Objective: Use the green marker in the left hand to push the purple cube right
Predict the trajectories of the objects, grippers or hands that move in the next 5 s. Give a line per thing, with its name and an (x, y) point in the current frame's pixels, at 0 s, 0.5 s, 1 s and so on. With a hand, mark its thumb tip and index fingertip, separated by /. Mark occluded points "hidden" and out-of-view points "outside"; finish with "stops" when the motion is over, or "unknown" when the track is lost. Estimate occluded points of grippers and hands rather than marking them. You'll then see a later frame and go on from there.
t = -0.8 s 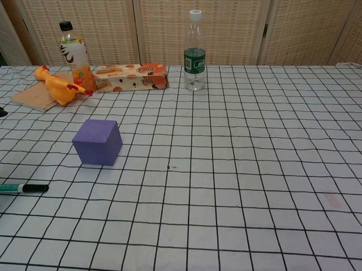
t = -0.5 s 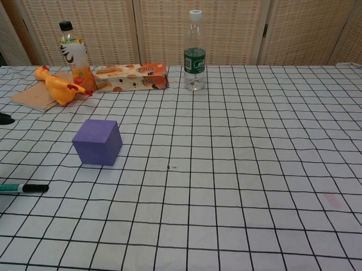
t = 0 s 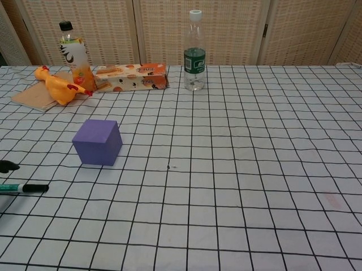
purple cube: (97, 142) (97, 142) (97, 142) (97, 142) (97, 142) (97, 142) (105, 141) (126, 143) (149, 144) (171, 146) (195, 150)
green marker with black cap: (11, 188) (10, 191) (10, 191) (11, 174) (21, 150) (39, 139) (59, 136) (81, 136) (103, 136) (125, 138) (148, 142)
left robot hand: (0, 195)/(11, 169) (0, 200)/(2, 178) (0, 199)/(0, 186) (0, 182)/(0, 169) (12, 157)/(8, 145) (31, 144)/(26, 134) (50, 141)/(45, 131) (72, 141)/(68, 131) (94, 142)/(90, 131) (116, 143)/(112, 132) (138, 147)/(134, 136)

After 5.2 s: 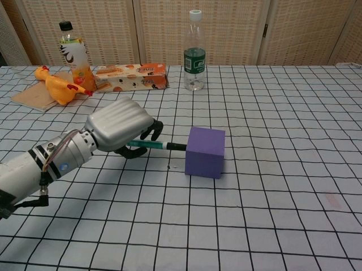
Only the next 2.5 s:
purple cube: (205, 152) (234, 157) (255, 159) (263, 159) stops
green marker with black cap: (157, 145) (182, 152) (202, 158) (191, 153) (116, 146) (50, 152)
left robot hand: (147, 150)/(142, 138) (170, 157)/(166, 146) (189, 162)/(184, 151) (179, 157)/(174, 146) (107, 151)/(101, 140) (42, 159)/(36, 148)

